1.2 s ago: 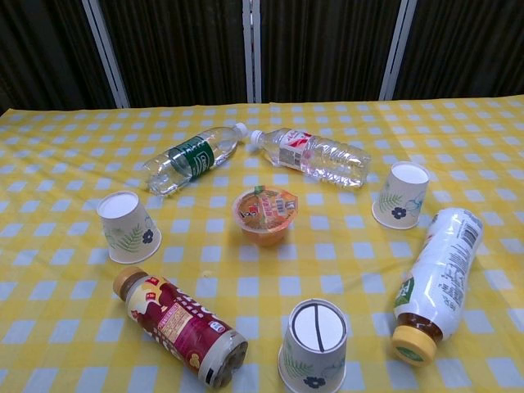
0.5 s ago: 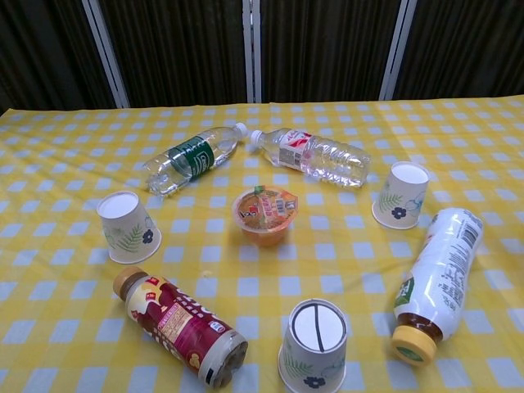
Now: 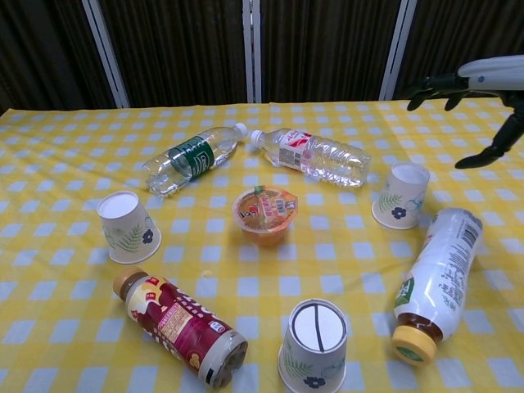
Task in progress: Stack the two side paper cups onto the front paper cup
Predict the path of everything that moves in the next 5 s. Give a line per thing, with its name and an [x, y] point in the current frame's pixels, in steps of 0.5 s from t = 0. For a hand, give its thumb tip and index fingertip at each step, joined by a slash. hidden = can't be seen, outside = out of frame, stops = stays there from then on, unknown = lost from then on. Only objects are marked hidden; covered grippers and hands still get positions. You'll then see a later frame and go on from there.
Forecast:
white paper cup with leaf print: [401, 195] [401, 195] [404, 199] [389, 190] [363, 234] [347, 288] [329, 297] [323, 317] [319, 338] [318, 345] [318, 345]
right robot hand: [456, 166]/[409, 110] [425, 185]/[375, 133] [422, 193]/[383, 161] [410, 185]/[373, 160] [402, 226]/[337, 205] [394, 279]/[313, 260] [374, 290]/[294, 271] [380, 305]/[276, 275] [410, 288]/[265, 238] [473, 188]/[366, 125] [522, 102]/[463, 32]

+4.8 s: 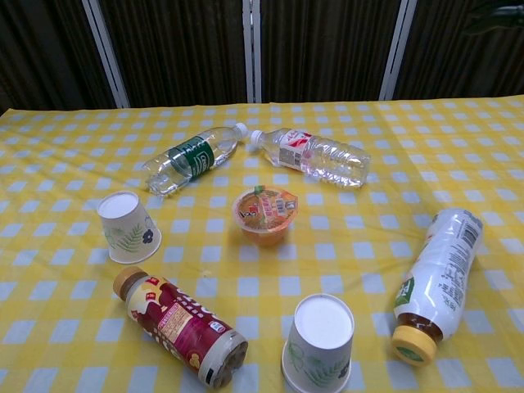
white paper cup with leaf print: [129, 228] [129, 228] [129, 228] [126, 220] [160, 195] [249, 209] [305, 269] [314, 293] [320, 314] [319, 339] [319, 339]
left robot hand: outside [34, 204]/[103, 105] [103, 241]/[166, 178] [112, 233]/[149, 196] [149, 207]/[174, 176] [233, 223]/[270, 187] [283, 285]/[335, 249] [286, 303]/[351, 268] [281, 307]/[379, 264] [264, 273]/[410, 187] [195, 152]/[273, 47]

